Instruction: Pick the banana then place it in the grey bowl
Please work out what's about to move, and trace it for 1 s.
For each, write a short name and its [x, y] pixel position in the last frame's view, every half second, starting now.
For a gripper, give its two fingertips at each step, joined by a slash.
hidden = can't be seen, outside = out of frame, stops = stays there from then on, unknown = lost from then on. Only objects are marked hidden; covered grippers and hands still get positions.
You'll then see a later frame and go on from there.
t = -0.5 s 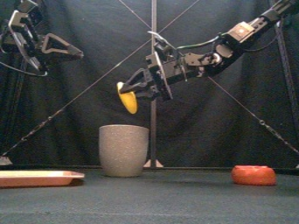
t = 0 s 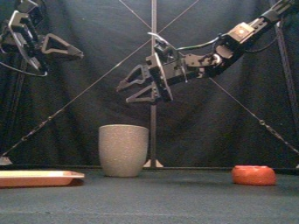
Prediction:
right gripper: [117, 90]/[127, 101] [158, 75]/[162, 88] [180, 67]/[180, 82]

